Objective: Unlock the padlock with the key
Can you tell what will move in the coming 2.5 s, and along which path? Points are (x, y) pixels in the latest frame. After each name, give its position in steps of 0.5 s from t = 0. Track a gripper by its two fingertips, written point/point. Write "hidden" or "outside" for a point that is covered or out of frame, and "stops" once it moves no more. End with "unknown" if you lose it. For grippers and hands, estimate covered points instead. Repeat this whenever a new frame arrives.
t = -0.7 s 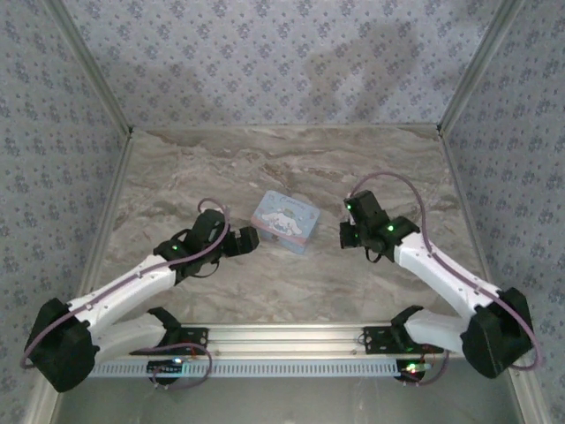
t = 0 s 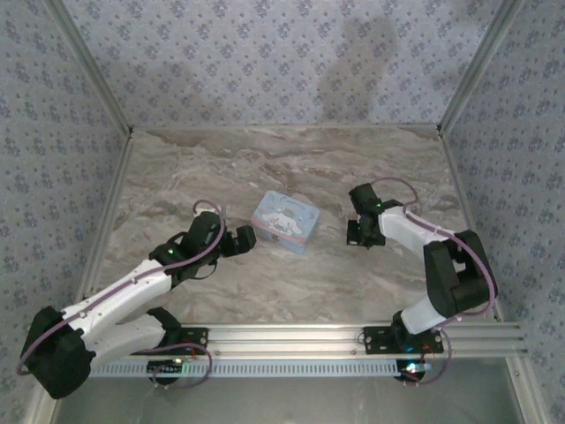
robot's left gripper: (223, 241)/(250, 234) (221, 241)/(248, 233) (201, 216)/(230, 207) (147, 214)/(178, 204) (149, 210)/(179, 202) (157, 213)/(186, 208)
robot's right gripper: (359, 241)/(360, 241) (354, 236)/(366, 238) (361, 214)/(394, 221) (390, 195)/(423, 203) (384, 205)/(415, 209) (384, 201)/(414, 205)

